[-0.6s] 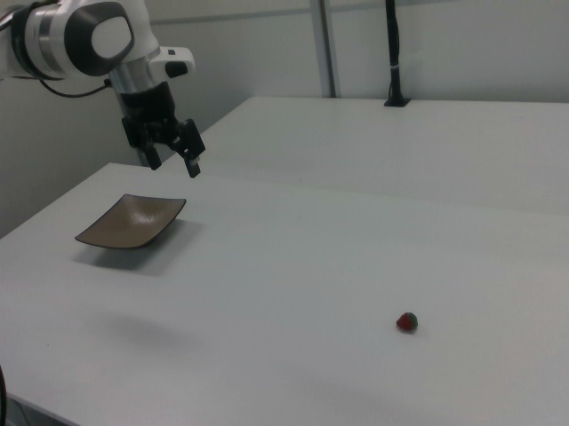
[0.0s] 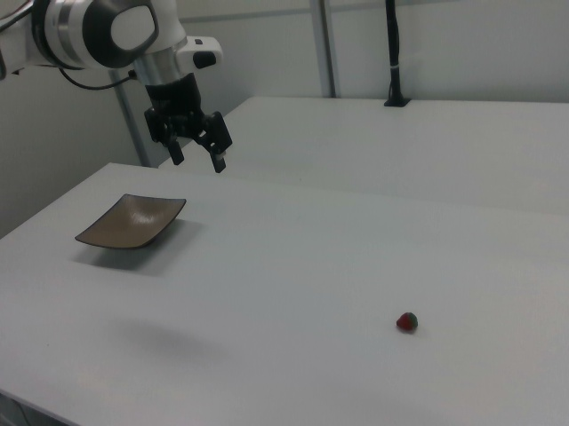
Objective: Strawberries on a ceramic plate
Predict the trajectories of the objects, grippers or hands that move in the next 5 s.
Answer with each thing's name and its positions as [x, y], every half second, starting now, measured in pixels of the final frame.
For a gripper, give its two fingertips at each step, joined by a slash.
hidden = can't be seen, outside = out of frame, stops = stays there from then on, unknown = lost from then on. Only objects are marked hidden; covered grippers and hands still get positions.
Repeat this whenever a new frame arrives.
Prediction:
red strawberry: [407, 322] [407, 322] [407, 322] [407, 322] [407, 322] [407, 322] [407, 319] [405, 307] [403, 295] [344, 239] [256, 160]
gripper: [221, 171]/[183, 164] [216, 175]/[178, 168] [227, 187]/[189, 180] [269, 203]/[232, 197] [329, 229]/[292, 218] [398, 282]/[356, 269] [421, 321]/[379, 307] [424, 329]/[391, 318] [419, 316]/[402, 311] [373, 236]/[355, 234] [273, 164]/[256, 163]

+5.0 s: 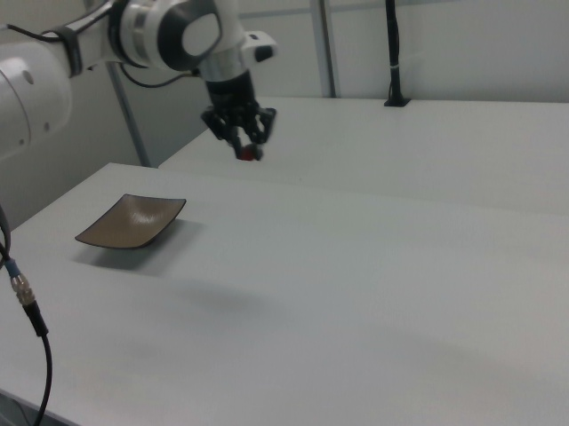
red strawberry: [248, 153] [202, 169] [156, 185] [135, 198] [133, 209] [132, 220] [135, 226] [136, 230] stops
gripper: [264, 160]/[247, 159] [178, 163]/[162, 162] [150, 184]/[136, 183] [143, 206]/[129, 206] [142, 220]/[129, 220] [143, 223]/[130, 223] [151, 217]/[122, 218] [158, 199]/[128, 199] [167, 167]/[136, 166] [169, 154]/[136, 153] [185, 163]/[144, 158]

